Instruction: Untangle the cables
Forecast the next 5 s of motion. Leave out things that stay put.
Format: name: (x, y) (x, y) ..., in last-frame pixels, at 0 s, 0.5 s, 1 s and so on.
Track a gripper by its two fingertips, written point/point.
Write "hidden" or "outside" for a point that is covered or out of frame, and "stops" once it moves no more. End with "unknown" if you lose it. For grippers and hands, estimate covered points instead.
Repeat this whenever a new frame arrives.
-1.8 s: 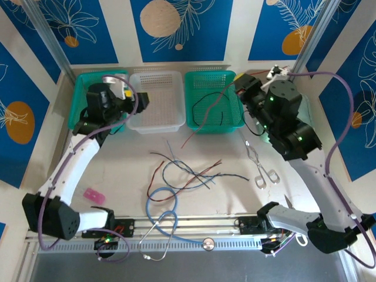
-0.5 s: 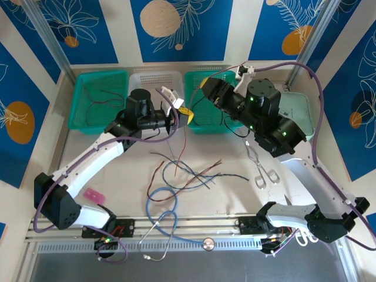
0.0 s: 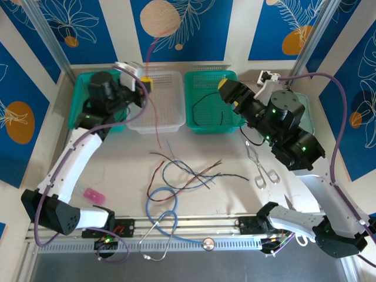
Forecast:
thin red cable: (152, 92) (110, 63) (107, 78) (104, 92) (100, 100) (99, 102) stops
robot's left gripper: (151, 81)/(152, 81) (103, 48)/(104, 48) (97, 58)/(97, 58) (96, 93)/(96, 93) (99, 104)/(99, 104) (106, 99)/(106, 99) (108, 107)/(110, 106) (98, 102)/(115, 99) (93, 100)/(114, 96) (132, 130)/(151, 132) (160, 154)/(178, 160)
robot's right gripper: (223, 82)/(232, 89) (232, 87)/(241, 94) (241, 90)/(251, 97) (242, 93)/(252, 100) (243, 95)/(252, 103) (244, 97)/(254, 104) (241, 96)/(251, 103) (237, 105)/(247, 113) (234, 120)/(243, 128) (228, 159)/(237, 167) (235, 168)/(240, 176)

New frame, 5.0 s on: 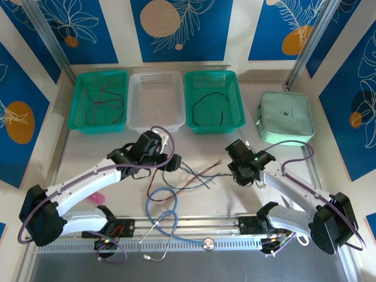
thin black cable: (199, 170) (199, 170) (202, 164) (204, 158) (212, 148) (216, 136) (211, 133) (197, 143) (185, 152) stops
thin blue cable: (201, 168) (201, 168) (204, 163) (206, 157) (212, 147) (214, 136) (209, 134) (197, 144) (188, 152) stops
robot's left gripper: (160, 155)/(178, 160) (163, 157)/(181, 163) (162, 157)/(181, 164) (160, 158)/(180, 164) (160, 157)/(180, 164) (160, 157)/(179, 163) (160, 138)/(179, 145) (178, 129)/(191, 135) (194, 126)/(197, 128) (194, 128)/(194, 128) (191, 127)/(191, 127)
robot's right gripper: (235, 168)/(240, 176) (239, 171)/(242, 178) (240, 177)/(240, 179) (237, 162)/(237, 162) (245, 123)/(245, 123) (247, 90)/(247, 90) (215, 115)/(215, 115) (198, 135)/(198, 135) (195, 138)/(195, 138) (193, 141)/(196, 136) (199, 132)/(204, 127)

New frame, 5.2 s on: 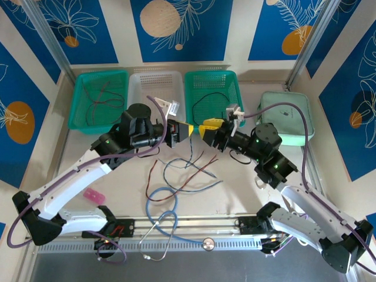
robot's right gripper: (200, 126)/(205, 122) (204, 119)/(208, 118) (200, 122)/(203, 123) (197, 123)/(201, 125) (197, 123)/(200, 125) (206, 128)/(210, 128) (195, 138)/(199, 135) (192, 138)/(194, 136) (193, 135)/(193, 135) (196, 131)/(196, 131) (195, 132)/(195, 132)

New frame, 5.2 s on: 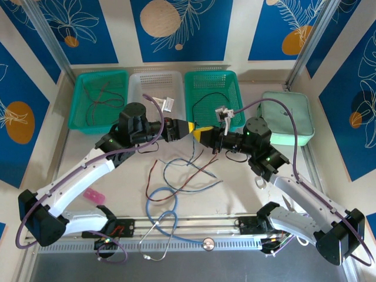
thin black cable: (186, 149) (186, 149) (191, 148) (192, 149) (187, 149) (183, 148) (188, 139) (203, 120) (222, 109) (246, 116) (294, 122)
thin blue cable: (189, 148) (189, 148) (194, 147) (195, 147) (189, 148) (186, 147) (183, 141) (174, 124) (156, 111) (133, 121) (111, 135)
robot's left gripper: (188, 124)/(193, 125) (191, 124)/(193, 124) (188, 122)/(188, 122) (177, 119)/(178, 119) (183, 121)/(186, 121) (184, 121)/(187, 121) (180, 119)/(180, 119) (165, 103)/(165, 103) (125, 103)/(125, 103) (101, 112)/(101, 112) (96, 115)/(97, 115)
robot's right gripper: (195, 132)/(195, 132) (194, 133)/(194, 133) (197, 131)/(197, 131) (206, 128)/(206, 128) (193, 130)/(193, 130) (188, 129)/(188, 129) (191, 127)/(191, 127) (236, 107)/(236, 107) (277, 101)/(277, 101) (305, 107)/(305, 107) (324, 114)/(324, 114)

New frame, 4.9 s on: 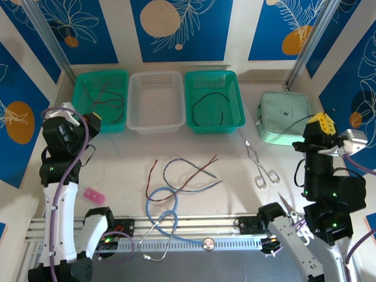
thin black cable: (297, 125) (281, 113) (256, 76) (229, 69) (216, 92) (214, 106) stops
thin blue cable: (108, 135) (124, 136) (132, 140) (131, 141) (127, 135) (129, 127) (137, 121) (149, 121) (155, 120) (160, 120) (172, 120)
robot's left gripper: (96, 116)/(96, 116) (101, 116)/(101, 115) (107, 120)/(107, 120) (108, 121)/(108, 121) (110, 113)/(110, 113) (111, 106)/(111, 106) (117, 95)/(117, 94) (135, 94)/(135, 94) (144, 95)/(144, 95) (142, 93)/(142, 93) (138, 101)/(138, 101)
robot's right gripper: (321, 113)/(321, 113) (307, 99)/(307, 99) (265, 42)/(265, 42) (252, 17)/(252, 17) (211, 96)/(211, 96) (210, 99)/(226, 103) (201, 96)/(218, 96) (159, 149)/(172, 140) (139, 137)/(149, 130) (153, 136)/(153, 136) (193, 132)/(193, 132)

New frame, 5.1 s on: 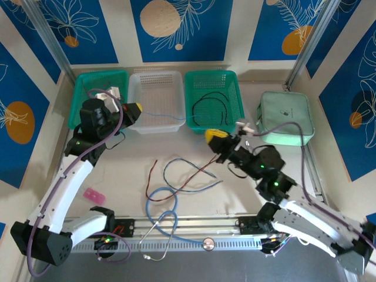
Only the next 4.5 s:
thin blue cable: (174, 120) (163, 112) (136, 94) (139, 88) (142, 81) (152, 99) (161, 113) stops
robot's left gripper: (139, 106)/(139, 106) (129, 94)/(129, 94) (125, 66)/(125, 66) (122, 31)/(122, 30) (138, 49)/(138, 49) (162, 94)/(162, 94) (159, 108)/(159, 108) (148, 105)/(165, 102) (151, 101)/(170, 102) (154, 140)/(170, 144)
robot's right gripper: (207, 131)/(207, 131) (219, 142)/(220, 142) (213, 145)/(222, 142) (217, 143)/(227, 140) (220, 142)/(229, 140) (221, 143)/(231, 141) (224, 145)/(233, 144) (231, 147)/(240, 149) (226, 152)/(236, 157) (217, 161)/(227, 166)

